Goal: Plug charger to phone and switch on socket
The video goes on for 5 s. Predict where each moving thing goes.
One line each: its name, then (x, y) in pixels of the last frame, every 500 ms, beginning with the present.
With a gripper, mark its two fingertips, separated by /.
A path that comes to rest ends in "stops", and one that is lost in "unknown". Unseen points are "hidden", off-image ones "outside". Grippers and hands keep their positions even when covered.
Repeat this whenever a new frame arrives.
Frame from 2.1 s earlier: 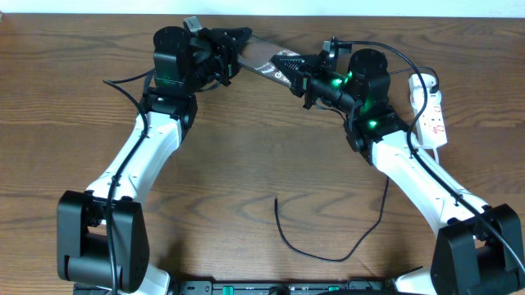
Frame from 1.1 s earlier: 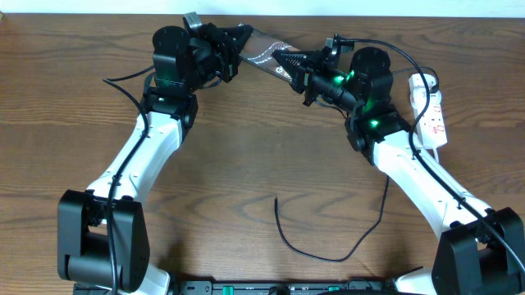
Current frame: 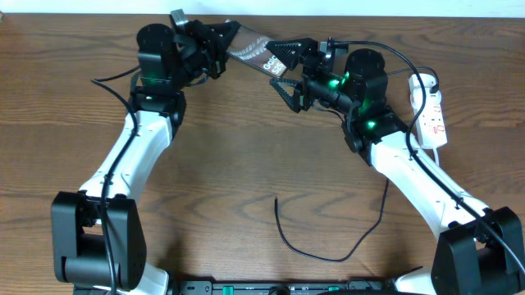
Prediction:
Galaxy smartphone: (254, 50) (235, 60) (226, 89) (224, 115) (216, 121) (199, 119) (185, 117) (177, 116) stops
robot's left gripper: (236, 26)/(236, 25) (211, 36)/(211, 35) (220, 61)/(221, 60) (224, 88)/(224, 88) (215, 88)/(216, 87) (198, 87)/(198, 86) (172, 84)/(172, 83) stops
robot's right gripper: (270, 47)/(271, 79) (277, 47)/(282, 76) (275, 76)/(290, 96) (283, 105)/(306, 118) (300, 145)/(329, 152) (281, 177)/(310, 177) (270, 204)/(299, 202) (271, 213)/(294, 211) (278, 212)/(288, 211) (282, 208)/(287, 208) (285, 208)/(285, 208)

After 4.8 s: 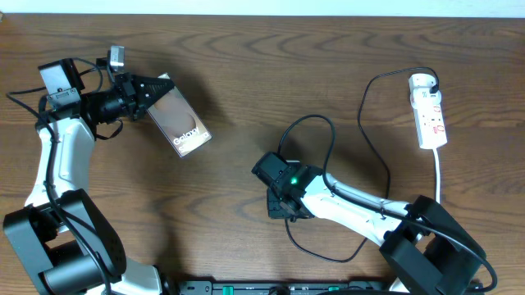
Galaxy smartphone: (177, 116) (177, 116) (177, 116) (177, 116) (176, 116) (175, 115) (173, 114) (171, 114) (168, 113) stops
black charger cable: (389, 180) (390, 179) (391, 179) (373, 174) (362, 171) (362, 170) (362, 170) (369, 169) (378, 168) (384, 169) (385, 170)
robot's left gripper: (172, 84)/(172, 83) (172, 84)/(172, 83) (172, 84)/(172, 83) (172, 84)/(172, 83) (174, 83)/(173, 83) (173, 81)/(173, 81) (172, 81)/(172, 80) (161, 80)/(161, 80) stops
robot's right gripper: (284, 208)/(285, 208) (281, 207)/(290, 206) (286, 204)/(286, 204) (235, 180)/(235, 180) (229, 180)/(229, 180) (215, 176)/(215, 176) (222, 167)/(222, 167) (276, 165)/(276, 165) (309, 173)/(309, 173) (308, 189)/(308, 189) (306, 197)/(306, 197)

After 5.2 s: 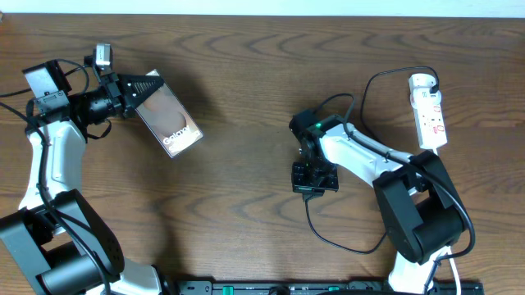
Galaxy smartphone: (167, 114) (167, 114) (178, 116) (189, 117) (199, 119) stops
black charger cable: (386, 170) (377, 177) (371, 174) (364, 172) (358, 170) stops
robot's left gripper: (161, 81)/(161, 80) (161, 81)/(161, 80) (170, 81)/(170, 81) (192, 83)/(192, 82) (201, 85)/(201, 84) stops
robot's right gripper: (306, 198)/(306, 198) (250, 161)/(250, 161) (225, 169)/(225, 169) (221, 172)/(221, 172) (220, 171)/(220, 171) (220, 171)/(220, 171) (220, 169)/(220, 169) (221, 169)/(221, 169) (221, 168)/(221, 168) (221, 165)/(221, 165) (220, 161)/(220, 161)

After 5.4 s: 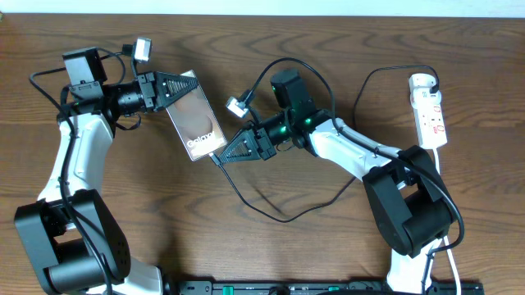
Galaxy smartphone: (194, 116) (193, 116) (193, 116) (192, 115) (192, 114) (193, 117) (173, 115) (152, 113) (133, 114) (124, 114) (112, 116)
robot's left gripper: (197, 83)/(197, 83) (197, 83)/(197, 83) (196, 83)/(196, 83) (196, 83)/(196, 83) (196, 82)/(196, 82) (207, 85)/(207, 85) (184, 81)/(184, 81) (145, 80)/(144, 79) (125, 81)/(125, 81) (105, 84)/(104, 83) (98, 85)/(98, 85)
robot's right gripper: (220, 158)/(220, 158) (220, 158)/(220, 158) (218, 159)/(218, 159) (218, 159)/(218, 159) (217, 157)/(217, 157) (206, 154)/(206, 154) (206, 154)/(206, 154) (221, 164)/(234, 163) (234, 154)/(269, 147) (228, 167)/(264, 157) (214, 173)/(249, 161)

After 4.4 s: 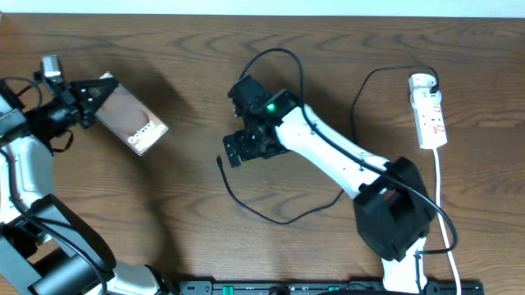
Galaxy smartphone: (127, 114) (112, 116) (112, 116) (112, 116) (112, 116) (112, 116) (112, 116) (112, 116) (113, 116) (117, 116) (134, 115)
black charger cable: (356, 170) (356, 170) (358, 170) (360, 169) (361, 169) (361, 169) (368, 169) (379, 171) (381, 171) (367, 170) (358, 170)
robot's left gripper: (116, 82)/(115, 82) (98, 85)/(98, 85) (98, 85)/(97, 84) (98, 85)/(97, 84) (98, 85)/(97, 84) (98, 85)/(97, 84) (98, 85)/(97, 84) (98, 85)/(97, 84) (98, 85)/(97, 84) (99, 86)/(98, 85) (150, 80)/(150, 79)
robot's right gripper: (232, 160)/(268, 151) (217, 172)/(252, 160) (212, 175)/(244, 163) (214, 169)/(240, 159) (228, 166)/(236, 162) (227, 160)/(235, 157) (234, 162)/(234, 162) (261, 187)/(261, 187) (255, 182)/(255, 182) (225, 162)/(225, 162) (211, 170)/(211, 170)

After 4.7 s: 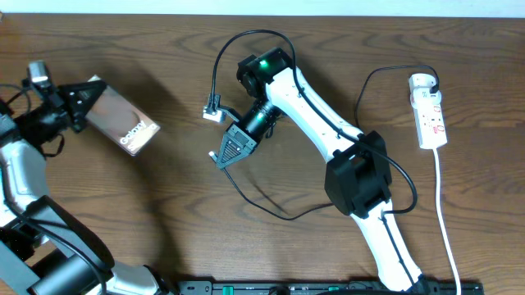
Galaxy smartphone: (119, 116) (144, 115) (168, 114) (176, 114) (173, 111) (170, 105) (159, 103) (158, 100) (161, 100) (171, 102) (168, 102)
black charger cable: (361, 170) (356, 170) (351, 171) (349, 171) (348, 170) (345, 170) (342, 169) stops
robot's left gripper: (108, 84)/(108, 83) (168, 80)/(168, 79) (170, 80)/(170, 79) (175, 80)/(175, 79) (171, 78)/(171, 78) (167, 71)/(167, 70) (154, 68)/(153, 68) (153, 66)/(153, 66) (153, 66)/(153, 66) (168, 69)/(168, 68) (165, 68)/(165, 68)
robot's right gripper: (219, 166)/(219, 166) (212, 168)/(212, 168) (208, 167)/(208, 167) (207, 167)/(207, 167) (204, 158)/(204, 158) (200, 154)/(200, 154) (203, 141)/(203, 141) (203, 149)/(203, 149) (197, 155)/(197, 155) stops

